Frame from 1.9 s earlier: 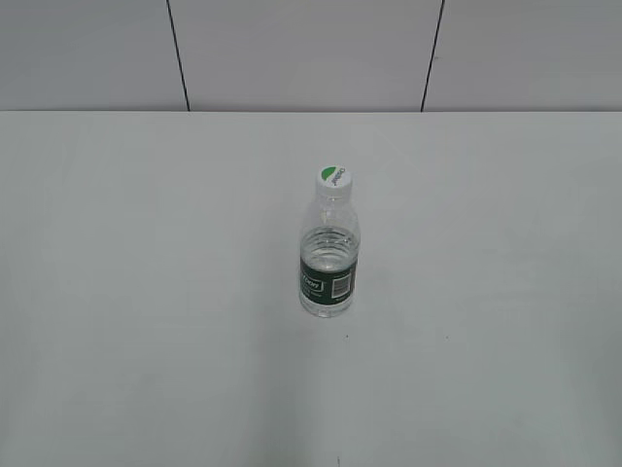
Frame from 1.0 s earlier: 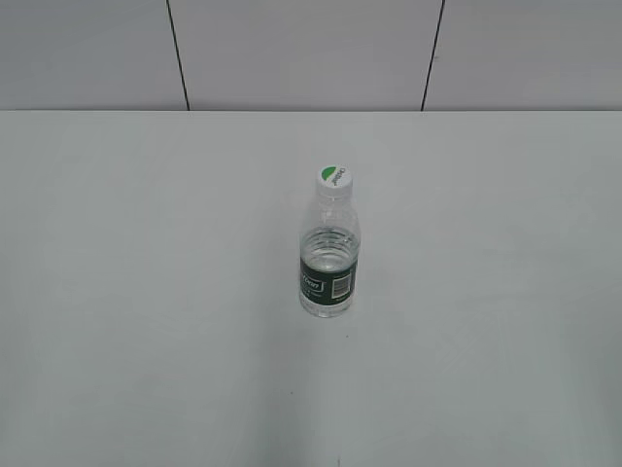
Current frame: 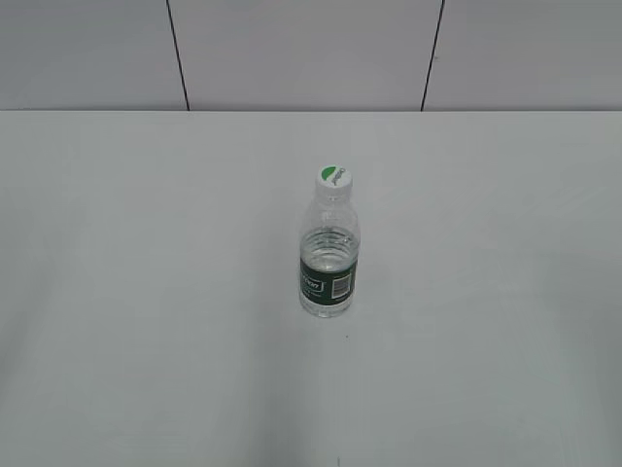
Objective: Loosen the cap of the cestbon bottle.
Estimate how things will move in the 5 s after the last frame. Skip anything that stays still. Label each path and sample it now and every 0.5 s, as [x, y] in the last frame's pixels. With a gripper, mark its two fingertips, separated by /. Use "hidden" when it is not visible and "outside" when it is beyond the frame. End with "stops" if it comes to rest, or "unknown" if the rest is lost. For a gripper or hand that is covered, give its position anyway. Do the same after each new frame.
left gripper: outside outside [86, 91]/[66, 88] [160, 169]/[141, 147] [234, 246]/[216, 207] [271, 258]/[253, 216] [308, 270]/[289, 225] [345, 283]/[326, 234] [345, 279]/[328, 240] stops
right gripper: outside outside outside outside [556, 97]/[619, 85] [500, 100]/[561, 87] [445, 104]/[503, 89] [389, 107]/[445, 91] [325, 147]/[377, 119] [310, 179]/[361, 151] [317, 185]/[353, 157]

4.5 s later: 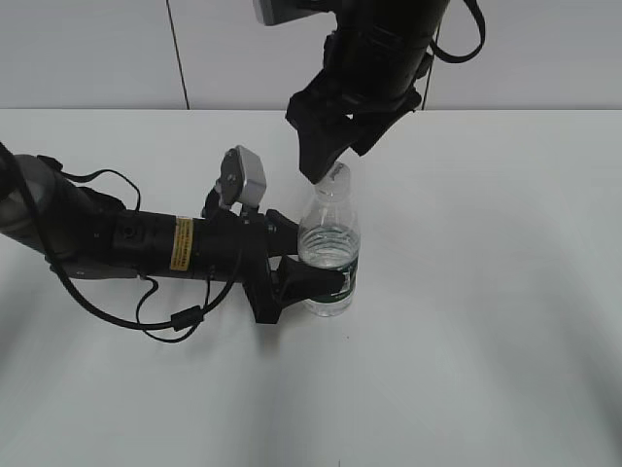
white and green bottle cap: [332, 177] [332, 177] [332, 177] [332, 177] [332, 177] [330, 178] [325, 179] [322, 169] [326, 124] [394, 120] [449, 167]
right gripper: [310, 180]/[361, 153] [317, 186]/[352, 157] [325, 191]/[344, 162] [335, 196]/[332, 164] [345, 193]/[321, 163] [347, 194]/[311, 169] [345, 192]/[304, 178] [342, 181]/[300, 169] [338, 145]/[309, 112] [384, 136]/[402, 116] [431, 178]/[459, 162]

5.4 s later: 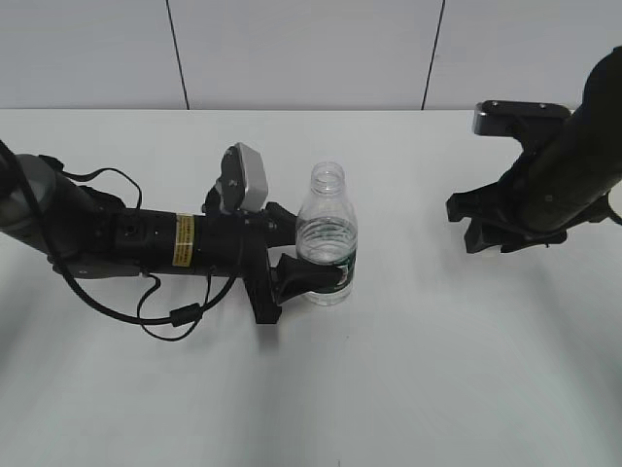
white and green bottle cap: [489, 243] hidden [449, 253] stops
left gripper: [343, 274]/[326, 232] [342, 273]/[326, 231] [341, 277]/[323, 227] [287, 253]/[270, 208] [197, 212]/[184, 178] [111, 172]/[101, 149] outside outside outside outside outside
right gripper: [472, 250]/[485, 232] [452, 253]/[459, 237] [443, 252]/[456, 233] [442, 225]/[460, 207] [446, 182]/[466, 167] [449, 141]/[471, 129] outside outside outside outside outside

